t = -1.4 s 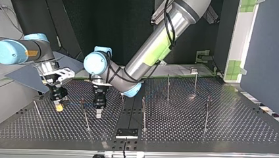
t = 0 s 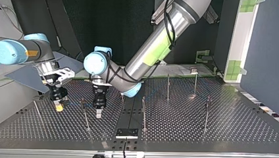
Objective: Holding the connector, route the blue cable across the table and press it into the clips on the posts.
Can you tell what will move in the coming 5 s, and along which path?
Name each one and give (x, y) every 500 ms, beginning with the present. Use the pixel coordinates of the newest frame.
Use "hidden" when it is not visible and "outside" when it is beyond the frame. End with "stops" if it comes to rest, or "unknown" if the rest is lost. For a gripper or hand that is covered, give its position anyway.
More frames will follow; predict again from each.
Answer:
robot's left gripper: (98, 114) (98, 114) (98, 114) (98, 114) (99, 103) (104, 92) (109, 98) (98, 93) (99, 98) (87, 83) (88, 78)

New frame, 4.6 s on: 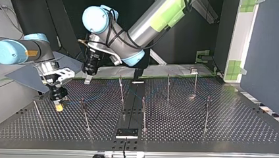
robot's left gripper: (85, 80) (91, 79) (104, 77) (118, 69) (124, 62) (130, 56) (137, 48) (139, 46) stops

